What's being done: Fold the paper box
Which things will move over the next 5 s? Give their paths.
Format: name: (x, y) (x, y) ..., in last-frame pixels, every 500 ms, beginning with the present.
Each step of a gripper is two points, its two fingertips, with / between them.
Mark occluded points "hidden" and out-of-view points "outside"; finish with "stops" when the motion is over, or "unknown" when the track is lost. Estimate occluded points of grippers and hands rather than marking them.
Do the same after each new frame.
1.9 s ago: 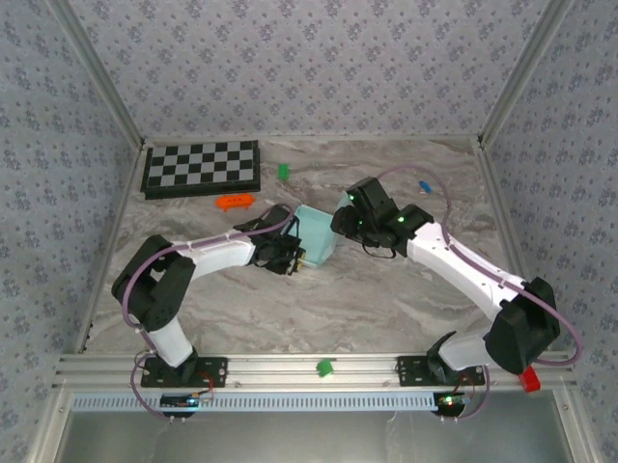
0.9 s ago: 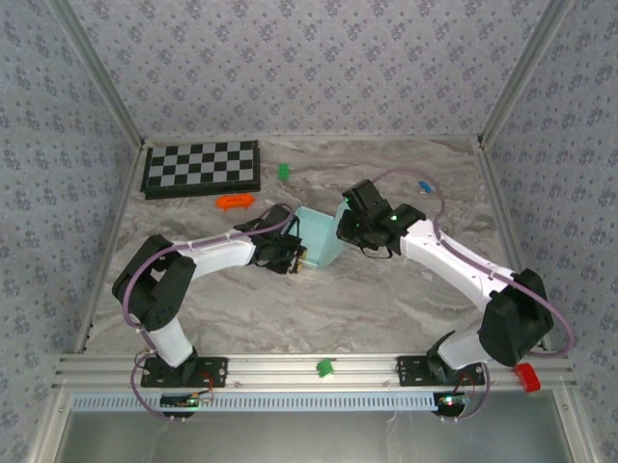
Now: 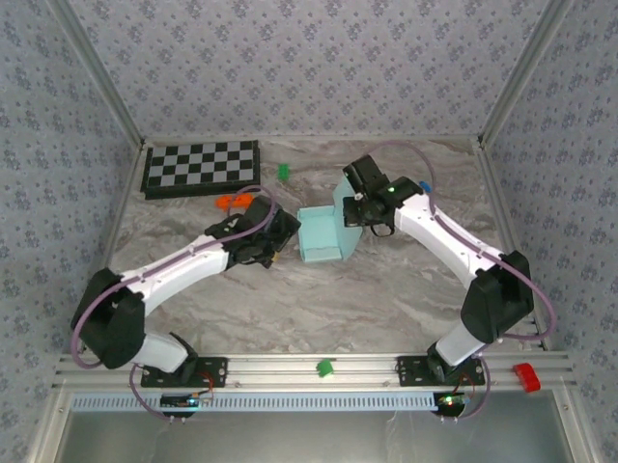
mint paper box: (329, 226) (320, 236) (318, 243) stops
robot's left gripper: (276, 251)/(293, 228) (247, 234)/(275, 234) (250, 239)/(275, 247) (252, 242)/(276, 249) (253, 232)/(274, 243) (266, 233)/(279, 244) (280, 226)/(285, 233) (286, 231)/(286, 232) stops
robot's right gripper: (357, 215)/(357, 215) (339, 216)/(340, 215) (334, 223)/(334, 220) (326, 223)/(327, 203) (358, 199)/(377, 182) (362, 261)/(383, 258) (352, 262)/(371, 261) (348, 262)/(366, 262) (343, 256)/(359, 256) (340, 253)/(353, 253) (340, 252)/(355, 252)

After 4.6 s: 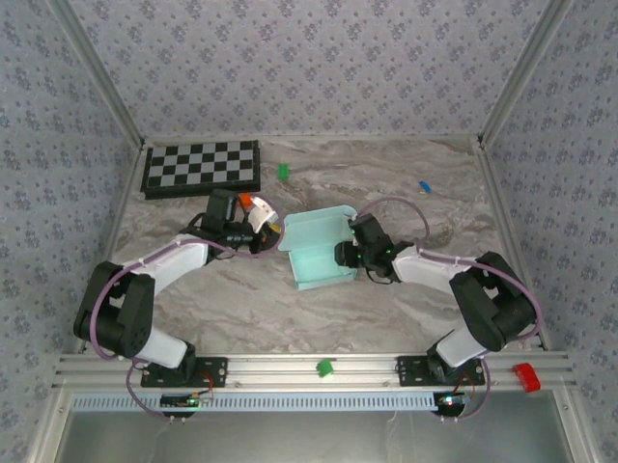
mint paper box: (321, 246) (320, 245) (319, 242) (318, 240) (318, 238) stops

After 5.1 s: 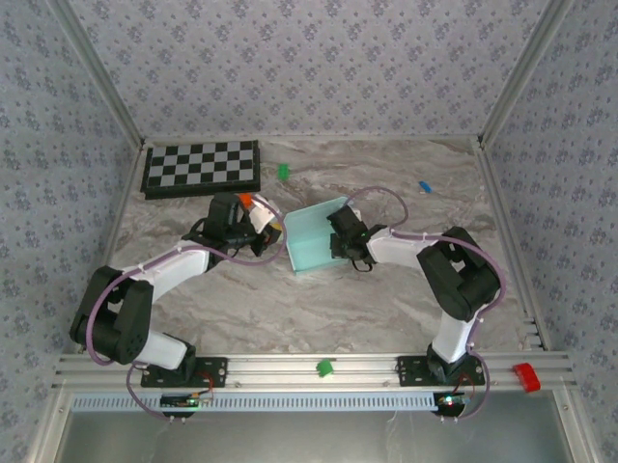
robot's left gripper: (281, 228)/(281, 229) (281, 230)/(281, 231) (282, 231)/(282, 231) (284, 230)/(284, 230) (279, 218)/(290, 234) (245, 195)/(268, 211) (199, 203)/(229, 206) (195, 206)/(225, 208) stops
robot's right gripper: (344, 245)/(347, 245) (343, 245)/(351, 245) (342, 246)/(358, 246) (340, 237)/(361, 237) (374, 226)/(395, 230) (419, 202)/(436, 208) (435, 186)/(445, 191) (432, 189)/(440, 193) (431, 190)/(436, 193) (430, 191)/(436, 194) (430, 193)/(431, 193)

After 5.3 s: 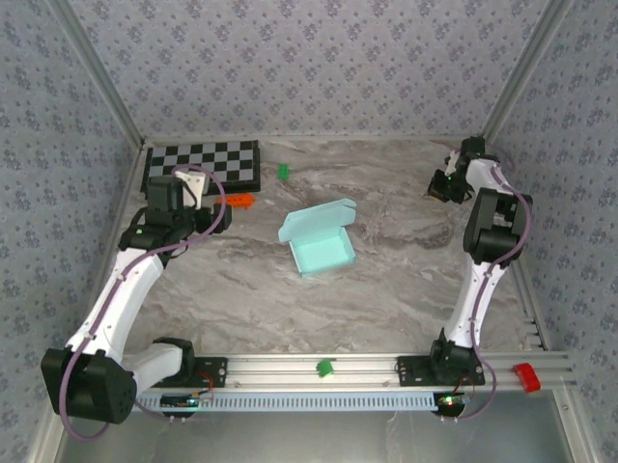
small blue piece: hidden hidden (386, 241) (351, 254) (325, 260) (318, 257) hidden (328, 249) stops
robot's left gripper: (193, 207)/(224, 209) (193, 208)/(224, 210) (194, 208)/(225, 210) (196, 208)/(227, 211) (196, 209)/(227, 211) (197, 209)/(227, 211) (198, 209)/(228, 211) (226, 218)/(255, 224) (252, 225)/(278, 234) (267, 228)/(289, 234) (274, 225)/(293, 230)
robot's right gripper: (431, 196)/(432, 196) (433, 204)/(434, 204) (400, 227)/(400, 227) (356, 248)/(357, 248) (324, 256)/(325, 256) (322, 252)/(322, 252) (326, 244)/(336, 244) (344, 225)/(357, 225) (360, 223)/(376, 216) (351, 217)/(364, 209) (345, 216)/(355, 209)

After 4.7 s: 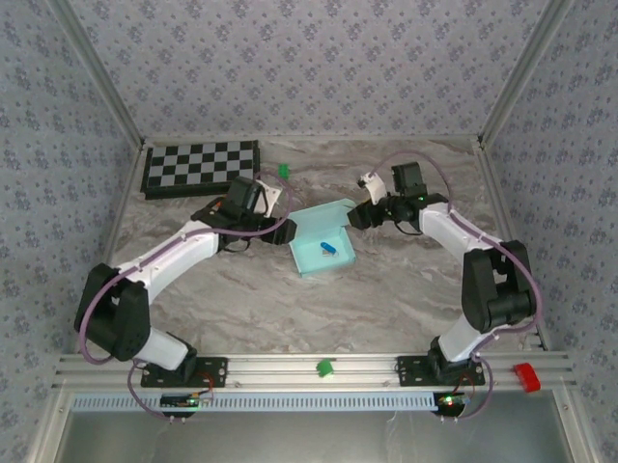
mint paper box: (320, 236) (320, 236) (319, 237) (320, 236) (322, 231) (321, 227) (318, 222) stops
small blue piece: (328, 249) (328, 249) (327, 250) (328, 251) (330, 245) (329, 240) (325, 236) (323, 233) stops
robot's left gripper: (271, 224)/(292, 229) (276, 226)/(292, 230) (279, 228)/(292, 231) (280, 229)/(289, 230) (281, 225)/(287, 225) (284, 219)/(291, 219) (287, 216)/(293, 216) (282, 211)/(290, 212) (271, 211)/(289, 213) (274, 209)/(291, 213) (279, 210)/(289, 212)
robot's right gripper: (349, 216)/(360, 208) (345, 216)/(353, 210) (345, 217)/(351, 213) (346, 217)/(349, 214) (349, 213)/(352, 212) (349, 211)/(351, 210) (347, 210)/(349, 210) (344, 208)/(347, 207) (343, 209)/(352, 205) (344, 210)/(351, 208) (345, 210)/(348, 209)

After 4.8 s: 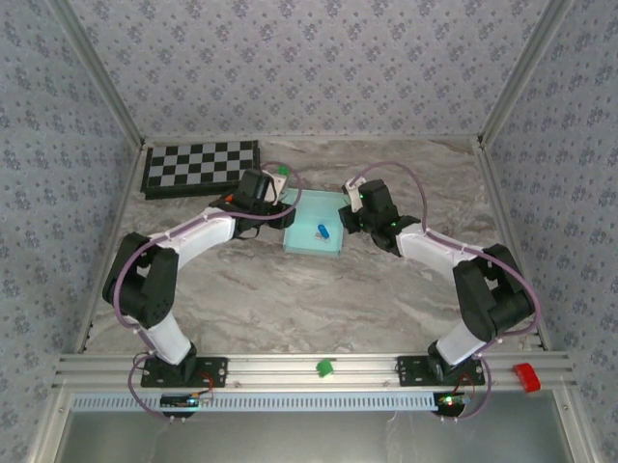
mint paper box: (314, 222) (314, 218) (313, 214) (314, 209) (314, 207) (313, 208) (311, 213) (309, 218) stops
small blue piece: (323, 232) (323, 230) (322, 225) (323, 220) stops
robot's left gripper: (277, 210)/(291, 213) (282, 208)/(289, 209) (283, 206)/(286, 207) (284, 205)/(287, 205) (285, 204)/(288, 204) (286, 205)/(288, 205) (286, 210)/(288, 210) (284, 220)/(286, 221) (280, 224)/(284, 225) (265, 225)/(276, 227) (250, 219)/(263, 221)
robot's right gripper: (344, 211)/(349, 209) (346, 208)/(347, 208) (341, 201)/(343, 201) (340, 196)/(344, 195) (340, 194)/(342, 194) (339, 196)/(342, 196) (339, 201)/(341, 201) (337, 211)/(340, 211) (337, 215)/(339, 215) (337, 215)/(340, 215) (332, 220)/(348, 216)

